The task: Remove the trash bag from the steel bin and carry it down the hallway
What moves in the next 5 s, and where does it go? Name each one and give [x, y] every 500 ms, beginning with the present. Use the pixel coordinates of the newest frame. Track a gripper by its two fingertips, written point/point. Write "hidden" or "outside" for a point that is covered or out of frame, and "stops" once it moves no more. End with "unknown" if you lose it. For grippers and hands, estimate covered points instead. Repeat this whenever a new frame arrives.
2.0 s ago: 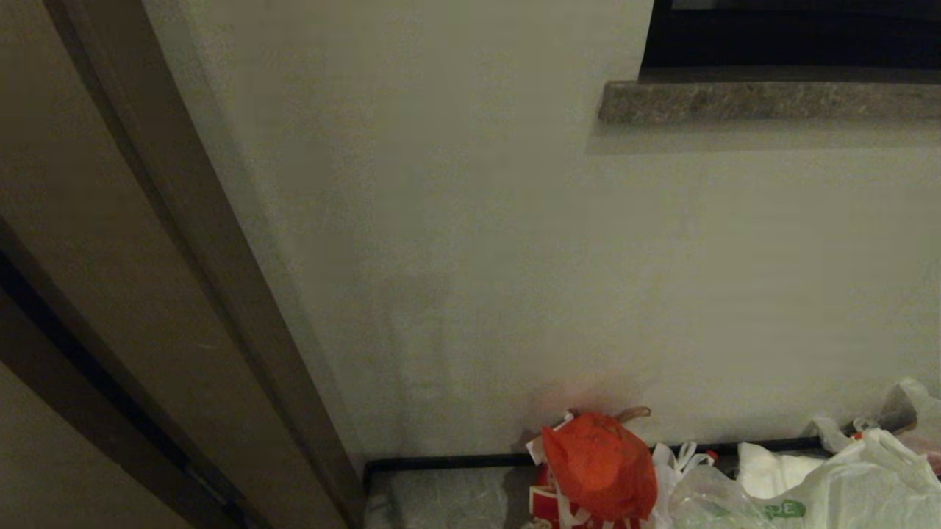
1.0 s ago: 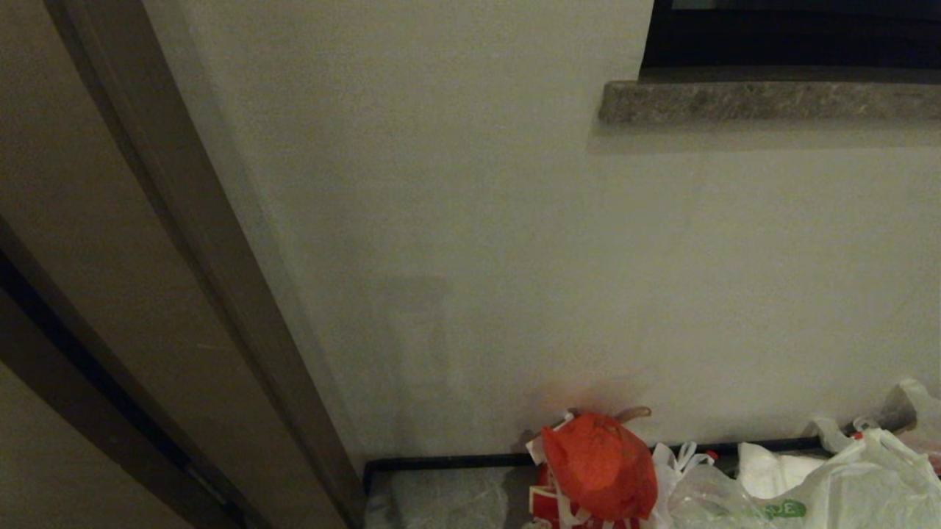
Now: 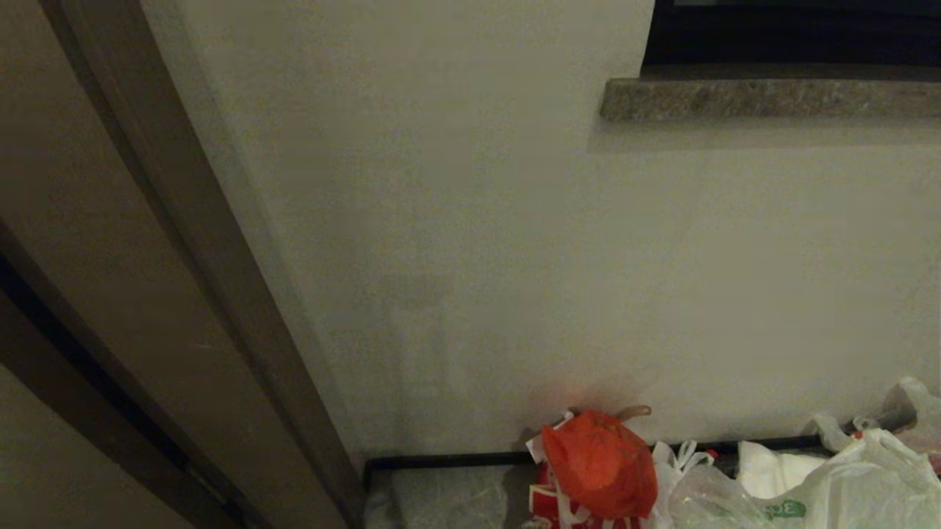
translucent white trash bag with green print: [825, 495] [824, 495] [823, 494] [820, 491] [819, 486] [814, 475] [765, 442] [716, 409] [681, 473] [651, 511] [641, 517]
robot's right gripper: outside outside outside outside outside outside outside [848, 386]/[861, 378] [811, 397]/[865, 366] [916, 438]/outside outside

